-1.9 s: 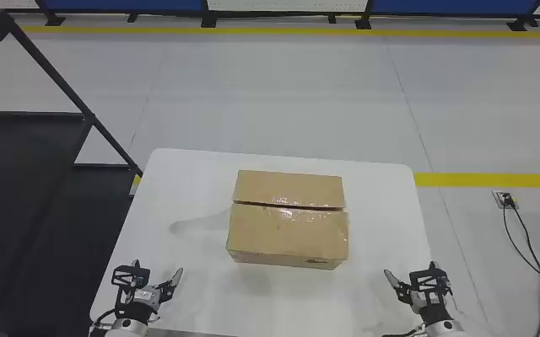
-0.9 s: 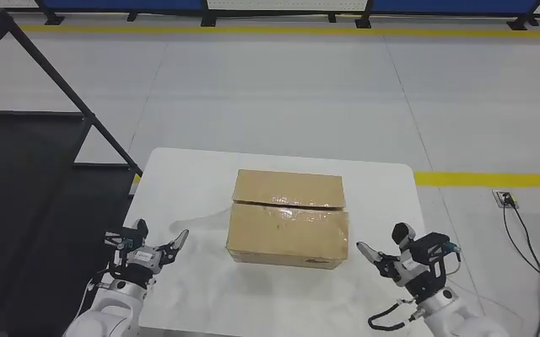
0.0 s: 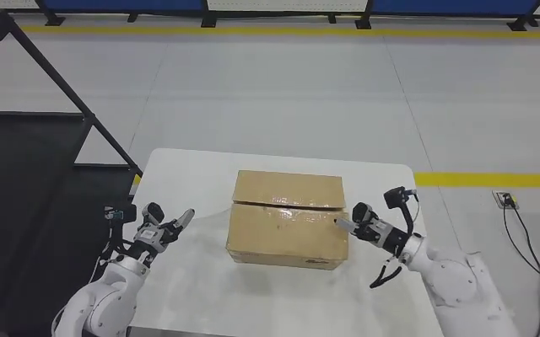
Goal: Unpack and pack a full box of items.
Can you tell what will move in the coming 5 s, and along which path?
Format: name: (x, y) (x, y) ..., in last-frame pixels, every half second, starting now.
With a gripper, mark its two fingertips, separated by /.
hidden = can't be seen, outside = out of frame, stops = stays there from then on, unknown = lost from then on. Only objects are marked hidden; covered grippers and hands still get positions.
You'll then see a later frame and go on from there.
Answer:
robot's left gripper: (154, 206)/(195, 211) (155, 206)/(195, 211) (179, 204)/(218, 227) (208, 236)/(237, 277) (211, 238)/(241, 277) (212, 236)/(244, 274) (214, 237)/(245, 276) (213, 238)/(245, 277) (211, 242)/(243, 280) (209, 239)/(241, 277) (171, 227)/(212, 246)
robot's right gripper: (334, 221)/(355, 208) (353, 229)/(349, 209) (348, 291)/(339, 244) (347, 319)/(339, 270) (369, 235)/(348, 227) (339, 221)/(337, 233) (331, 185)/(327, 210) (322, 143)/(326, 168) (318, 136)/(331, 157) (306, 134)/(320, 156) (287, 162)/(297, 179)

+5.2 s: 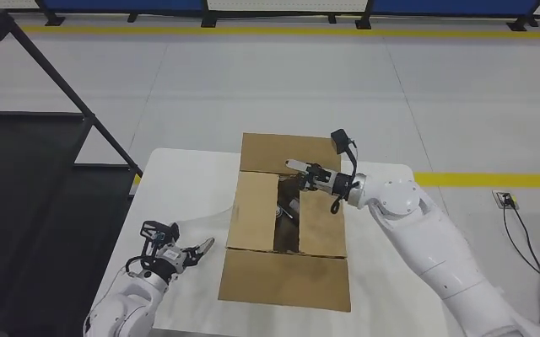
robot's left gripper: (172, 225)/(215, 241) (190, 224)/(231, 244) (193, 226)/(234, 248) (182, 226)/(225, 252) (191, 221)/(235, 253) (181, 211)/(228, 232) (155, 221)/(203, 235) (153, 231)/(198, 240) (150, 228)/(195, 237) (139, 213)/(188, 224) (143, 197)/(196, 222)
robot's right gripper: (287, 161)/(297, 178) (266, 191)/(286, 204) (260, 193)/(280, 210) (261, 178)/(269, 201) (243, 172)/(247, 192) (235, 177)/(231, 197) (251, 179)/(244, 192) (286, 190)/(271, 189) (306, 195)/(286, 192) (315, 193)/(294, 191) (325, 185)/(304, 187)

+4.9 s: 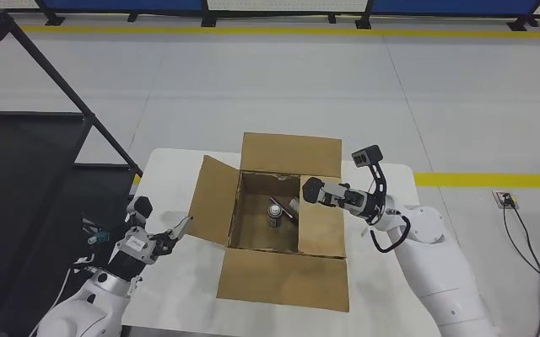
robot's left gripper: (141, 198)/(193, 220) (146, 195)/(199, 220) (212, 178)/(258, 208) (252, 192)/(292, 221) (267, 210)/(302, 231) (288, 220)/(317, 233) (302, 221)/(330, 234) (310, 210)/(340, 227) (332, 201)/(368, 221) (355, 208)/(393, 231) (359, 216)/(397, 237)
robot's right gripper: (325, 185)/(304, 187) (322, 186)/(303, 187) (341, 210)/(328, 191) (370, 211)/(357, 192) (373, 205)/(362, 190) (403, 198)/(390, 187) (409, 200)/(395, 189) (418, 201)/(401, 190) (451, 199)/(428, 188) (494, 206)/(466, 197) (504, 209)/(475, 201)

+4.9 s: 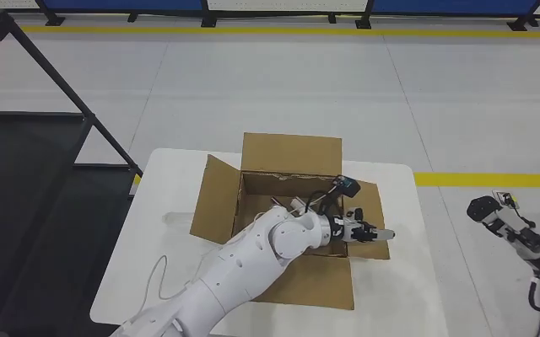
robot's left gripper: (359, 216)/(396, 236) (357, 218)/(396, 238) (358, 217)/(396, 237) (354, 191)/(392, 214) (278, 177)/(313, 196) (215, 179)/(241, 191) (215, 180)/(241, 191) (168, 186)/(180, 179) (174, 203)/(193, 192) (194, 202)/(205, 196) (201, 200)/(203, 199)
robot's right gripper: (503, 209)/(474, 201) (500, 208)/(471, 200) (493, 201)/(466, 194) (491, 177)/(462, 180) (462, 183)/(442, 177) (370, 203)/(377, 177) (345, 221)/(357, 185) (289, 226)/(312, 184) (280, 219)/(302, 180) (282, 218)/(305, 180) (286, 218)/(309, 180)

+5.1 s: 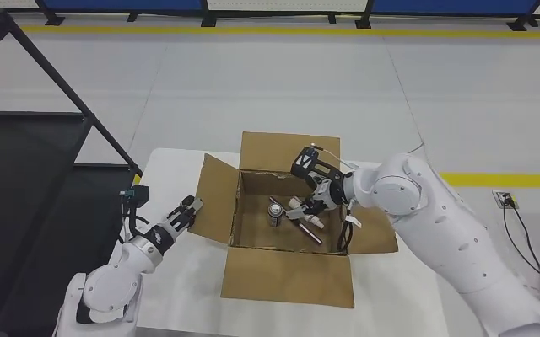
cardboard box: (289, 217) (279, 219) (269, 220) stops
small dark bottle with silver cap: (275, 215) (267, 217) (258, 217) (257, 217) (257, 217) (257, 217) (257, 217) (257, 217) (251, 213) (251, 211) (295, 206)
robot's left gripper: (201, 199)/(201, 199) (189, 202)/(189, 202) (179, 202)/(179, 202) (154, 205)/(172, 190) (144, 199)/(149, 183) (145, 199)/(149, 184) (140, 202)/(144, 186) (146, 201)/(151, 186) (149, 200)/(156, 185) (151, 198)/(158, 183) (155, 197)/(163, 182)
robot's right gripper: (287, 218)/(310, 181) (281, 222)/(302, 183) (271, 229)/(292, 189) (254, 234)/(277, 195) (241, 233)/(267, 195) (240, 231)/(268, 195) (244, 232)/(271, 197) (246, 227)/(265, 203) (244, 217)/(253, 205) (245, 212)/(255, 199) (286, 206)/(298, 193)

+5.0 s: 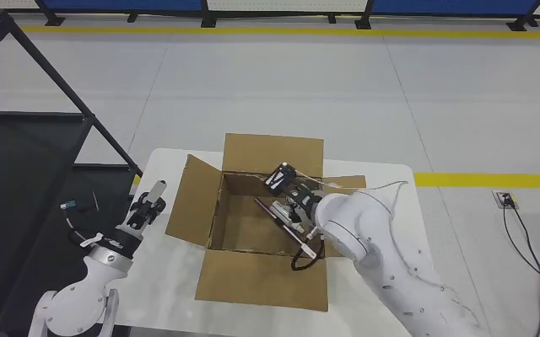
small dark bottle with silver cap: (295, 206) (370, 193) (379, 202) (387, 210) (395, 219) (394, 220) (392, 222) (392, 222) hidden (392, 222) (392, 222)
robot's left gripper: (155, 197)/(163, 182) (155, 197)/(163, 182) (155, 197)/(163, 182) (155, 197)/(163, 182) (155, 197)/(163, 182) (155, 197)/(163, 182) (155, 197)/(163, 182) (144, 199)/(148, 183) (134, 200)/(134, 183) stops
robot's right gripper: (286, 206)/(298, 193) (356, 192)/(375, 184) (390, 197)/(408, 194) (391, 211)/(407, 210) (387, 216)/(404, 215) (384, 218)/(406, 216) (381, 211)/(426, 207) (320, 205)/(361, 167) (269, 225)/(293, 183) (267, 231)/(292, 199) (276, 220)/(291, 204)

